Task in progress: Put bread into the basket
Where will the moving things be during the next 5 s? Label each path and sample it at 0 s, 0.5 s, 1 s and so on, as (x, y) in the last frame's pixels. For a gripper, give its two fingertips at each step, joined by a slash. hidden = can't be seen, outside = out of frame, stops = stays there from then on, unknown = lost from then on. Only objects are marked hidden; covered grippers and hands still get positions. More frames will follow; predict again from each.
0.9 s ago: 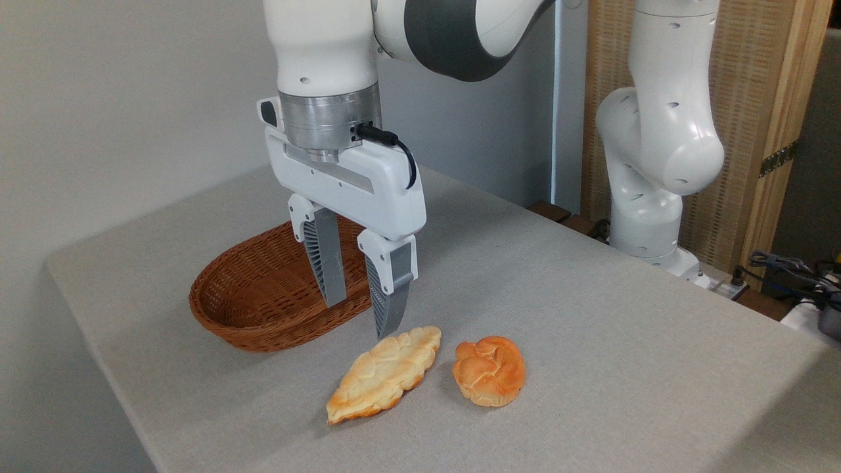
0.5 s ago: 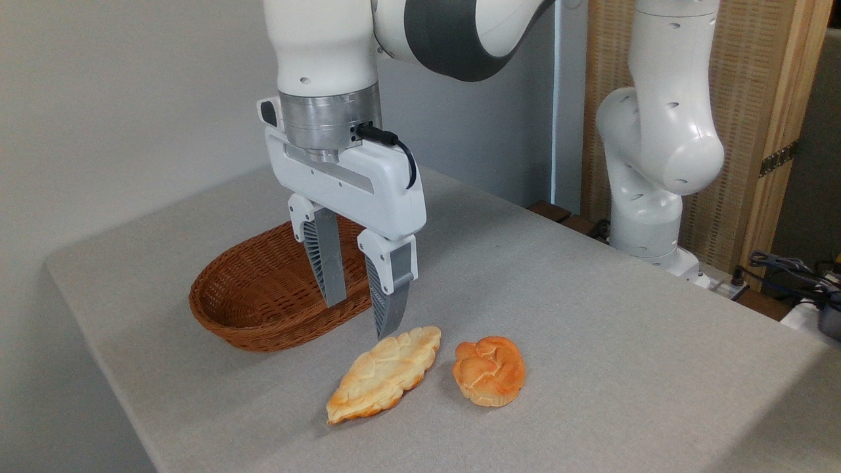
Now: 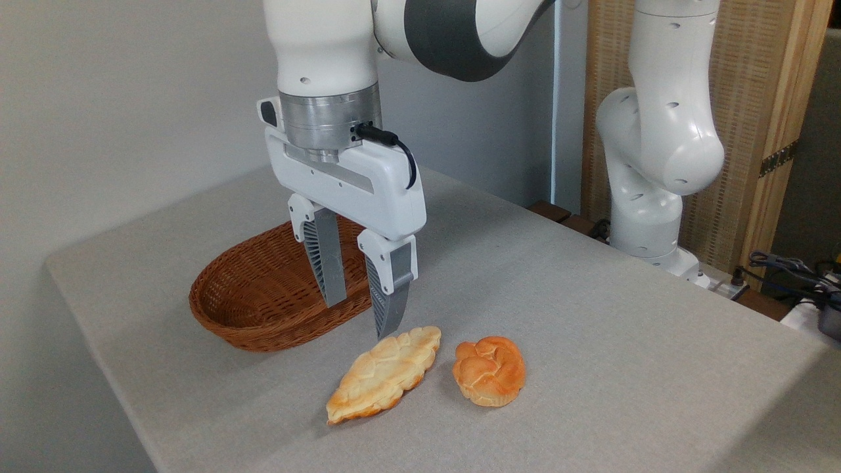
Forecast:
white gripper with gray fingers: (335, 304)/(386, 336) (335, 304)/(386, 336) (335, 304)/(386, 336) (335, 304)/(386, 336) (335, 304)/(386, 336) (335, 304)/(386, 336) (335, 304)/(386, 336) (364, 315)/(414, 350) (423, 337)/(468, 380) (474, 347)/(512, 395) (475, 346)/(509, 391)

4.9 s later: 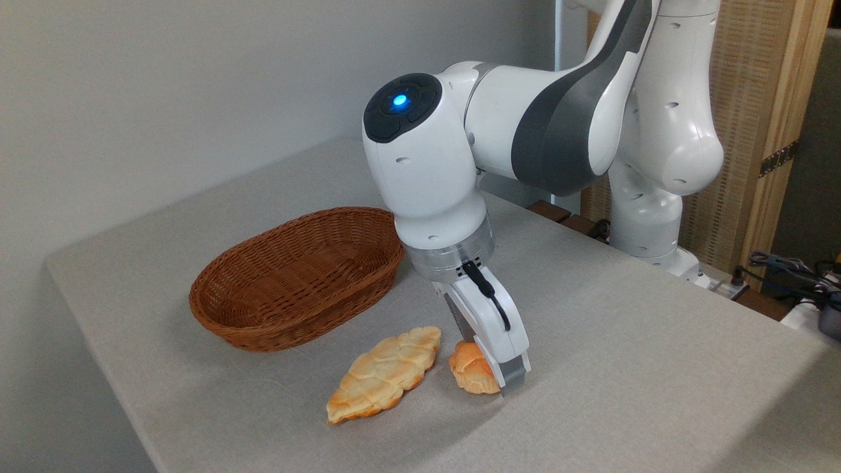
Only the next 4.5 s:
round orange bread roll: (484, 364) (476, 358) (468, 352) (441, 331) (344, 258) (310, 250) (321, 291) stops
white gripper with gray fingers: (476, 346)/(511, 393) (473, 349)/(498, 383) (469, 350)/(485, 373) (439, 325)/(455, 347) (341, 253)/(357, 272) (299, 236)/(322, 254) (298, 243)/(334, 272) (313, 278)/(355, 313) (324, 291)/(370, 325) (334, 301)/(381, 335)

